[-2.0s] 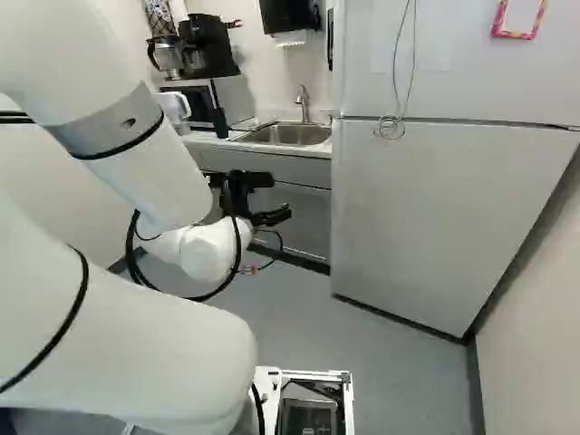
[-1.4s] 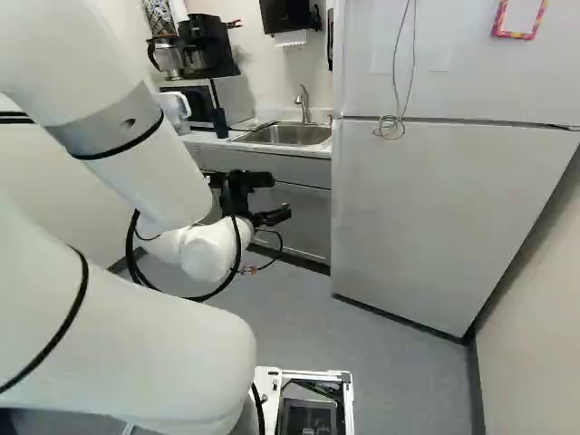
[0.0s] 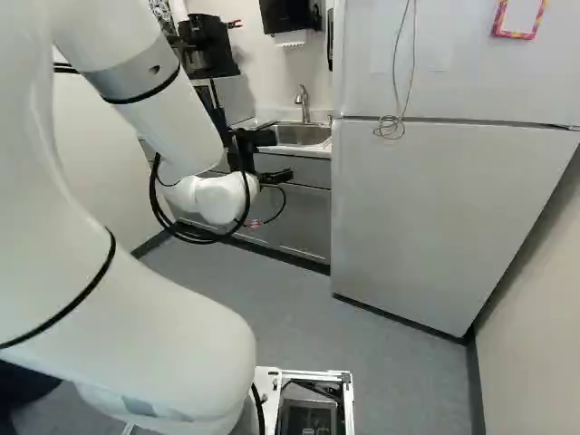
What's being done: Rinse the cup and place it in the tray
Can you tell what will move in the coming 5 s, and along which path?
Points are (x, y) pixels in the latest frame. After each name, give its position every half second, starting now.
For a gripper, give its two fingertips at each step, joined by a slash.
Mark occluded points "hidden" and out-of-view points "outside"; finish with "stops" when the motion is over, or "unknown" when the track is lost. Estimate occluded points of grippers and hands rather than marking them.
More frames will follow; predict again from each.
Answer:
black two-finger gripper: (244, 167)/(292, 173) (246, 158)/(293, 164) (246, 146)/(294, 151) (247, 137)/(294, 141) (247, 125)/(294, 129) (247, 116)/(294, 119) (248, 108)/(294, 112) (248, 102)/(294, 105) (248, 95)/(295, 97) (248, 88)/(294, 89) (248, 81)/(293, 82)

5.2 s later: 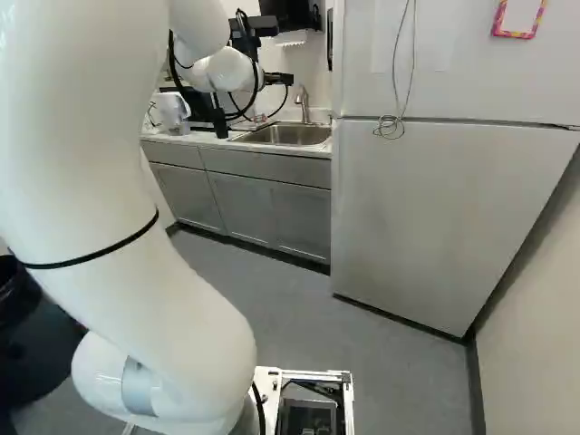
metal faucet handle: (304, 91) (307, 91) (309, 91) (309, 91) (307, 91) (307, 92) (310, 92) (323, 92) (329, 93) stops

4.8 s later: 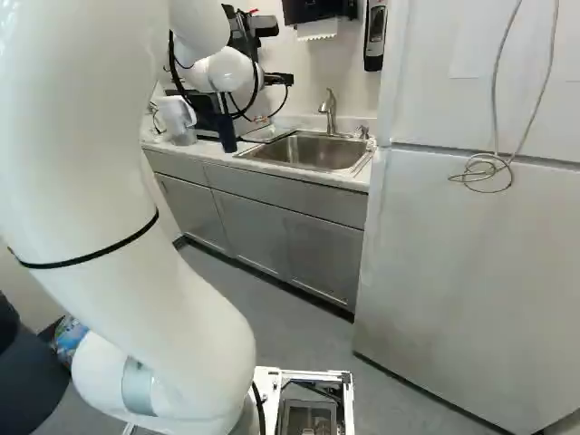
metal faucet handle: (331, 95) (333, 96) (336, 97) (338, 98) (340, 100) stops
black two-finger gripper: (247, 79)/(293, 80) (247, 79)/(293, 80) (247, 79)/(293, 80) (247, 79)/(293, 80) (247, 79)/(293, 80) (247, 79)/(293, 80) (247, 79)/(293, 80) (247, 79)/(293, 81) (251, 82)/(295, 84) (255, 86)/(299, 90) (260, 92)/(304, 97)

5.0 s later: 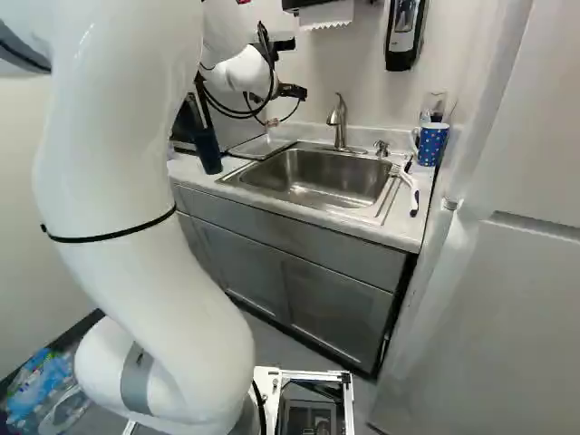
black two-finger gripper: (260, 92)/(304, 97) (265, 97)/(311, 101) (271, 99)/(317, 102) (277, 99)/(323, 102) (282, 99)/(326, 102) (287, 98)/(332, 101) (292, 97)/(336, 101) (296, 97)/(340, 100) (298, 94)/(342, 97) (301, 92)/(343, 95) (304, 91)/(345, 92)

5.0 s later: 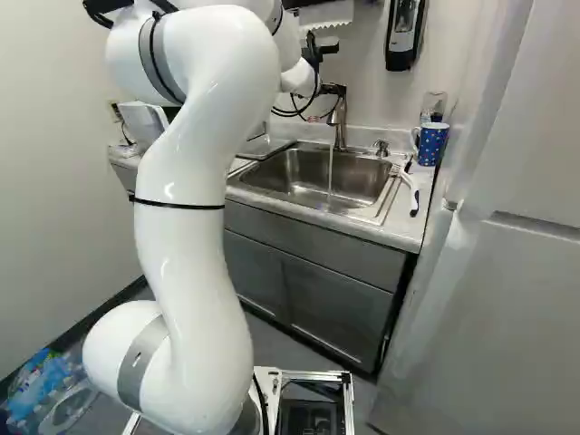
black two-finger gripper: (304, 91)/(345, 92) (303, 91)/(344, 92) (296, 91)/(338, 94) (285, 92)/(328, 95) (272, 97)/(317, 101) (263, 111)/(310, 116) (260, 127)/(310, 133) (264, 139)/(315, 146) (273, 144)/(325, 152) (283, 146)/(337, 154) (286, 147)/(340, 156)

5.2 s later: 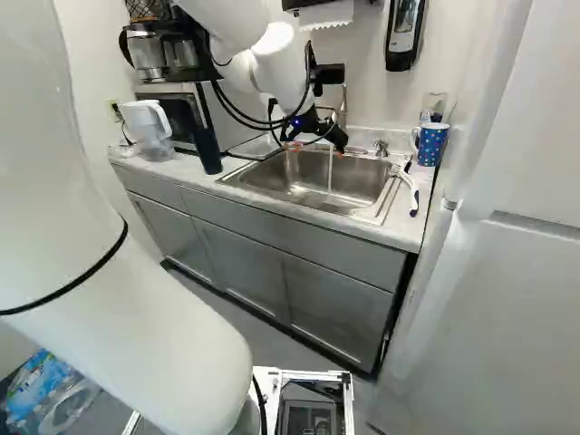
black two-finger gripper: (286, 147)/(341, 156) (274, 147)/(328, 156) (259, 146)/(313, 155) (244, 146)/(297, 153) (230, 148)/(281, 152) (217, 152)/(266, 152) (205, 155)/(253, 151) (193, 156)/(240, 151) (186, 155)/(231, 150) (187, 157)/(231, 151) (190, 158)/(230, 152)

